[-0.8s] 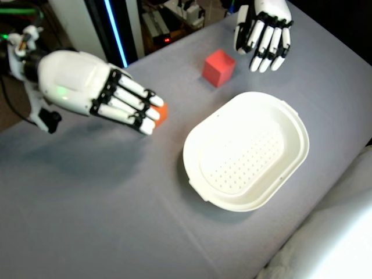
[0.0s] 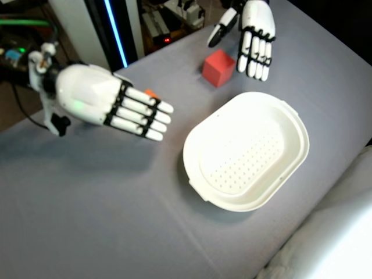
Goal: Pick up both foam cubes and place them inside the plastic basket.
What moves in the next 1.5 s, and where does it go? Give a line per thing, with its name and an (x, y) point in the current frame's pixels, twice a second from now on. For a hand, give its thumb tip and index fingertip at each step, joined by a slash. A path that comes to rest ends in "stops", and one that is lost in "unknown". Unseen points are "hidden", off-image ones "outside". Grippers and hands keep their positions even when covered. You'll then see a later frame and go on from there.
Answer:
orange foam cube: (151, 108) (151, 108) (153, 103) (195, 128)
red foam cube: (219, 68) (219, 69) (227, 68) (255, 100)
left robot hand: (131, 84)/(173, 110) (135, 102)/(180, 123) (138, 99)/(170, 116) (180, 123)/(214, 145)
right robot hand: (210, 45)/(241, 71) (211, 56)/(227, 85) (220, 56)/(229, 80) (245, 92)/(262, 115)

